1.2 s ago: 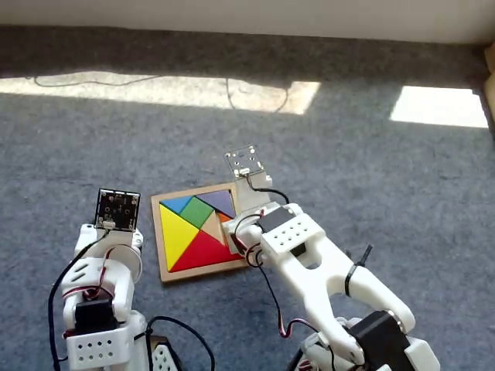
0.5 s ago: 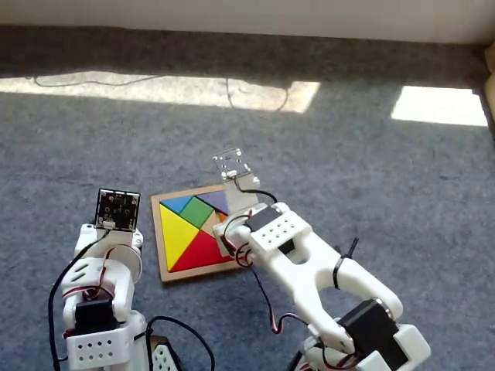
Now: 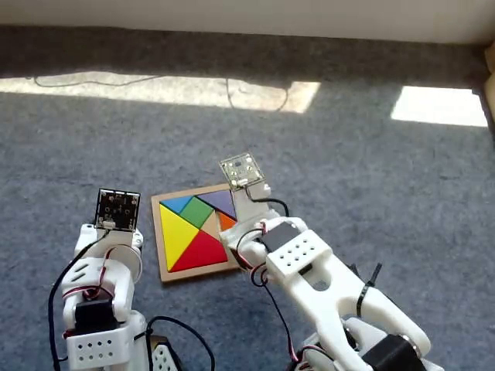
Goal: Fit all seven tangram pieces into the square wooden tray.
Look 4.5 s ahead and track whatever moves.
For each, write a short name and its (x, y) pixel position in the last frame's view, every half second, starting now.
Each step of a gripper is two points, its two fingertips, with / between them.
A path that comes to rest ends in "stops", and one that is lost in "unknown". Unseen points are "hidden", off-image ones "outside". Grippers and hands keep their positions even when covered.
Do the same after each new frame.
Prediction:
left gripper: (118, 249)/(123, 249) (118, 249)/(123, 249) (117, 249)/(121, 249) (109, 251)/(114, 251) (120, 249)/(125, 249) (142, 251)/(146, 253) (148, 253)/(153, 254) (148, 255)/(153, 256) (147, 264)/(151, 265) (142, 284)/(147, 285)
right gripper: (236, 239)/(241, 236) (232, 238)/(236, 235) (235, 234)/(239, 231) (261, 220)/(266, 217) (265, 206)/(270, 204) (302, 190)/(307, 189) (308, 246)/(312, 245) (307, 263)/(312, 262) stops

